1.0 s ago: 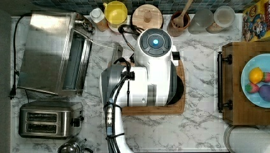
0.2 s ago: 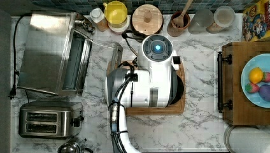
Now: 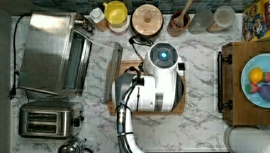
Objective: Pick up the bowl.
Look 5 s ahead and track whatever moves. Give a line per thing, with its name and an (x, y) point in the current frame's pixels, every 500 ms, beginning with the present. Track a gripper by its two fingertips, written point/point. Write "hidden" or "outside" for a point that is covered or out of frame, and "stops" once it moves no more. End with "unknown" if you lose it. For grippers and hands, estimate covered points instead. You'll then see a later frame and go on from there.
black bowl: (167, 88) (167, 88) (167, 88) (167, 88) (167, 88) (167, 88) (167, 88) (167, 88) (167, 87) (163, 86) (159, 78)
gripper: (156, 79)/(154, 76) (176, 94)/(171, 88) (193, 102)/(186, 93) (191, 101)/(184, 92) (190, 104)/(184, 96) (191, 102)/(184, 93) (188, 103)/(181, 95) (183, 102)/(179, 98) (185, 99)/(183, 97) (181, 101)/(178, 98) (178, 91)/(175, 88)

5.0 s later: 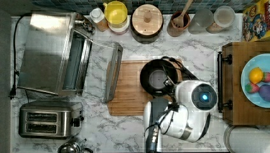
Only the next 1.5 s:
black bowl: (159, 78) (135, 73) (120, 74) (126, 73)
gripper: (178, 91)/(175, 88) (156, 81)/(152, 79) (145, 80)/(141, 79) (151, 81)/(147, 79)

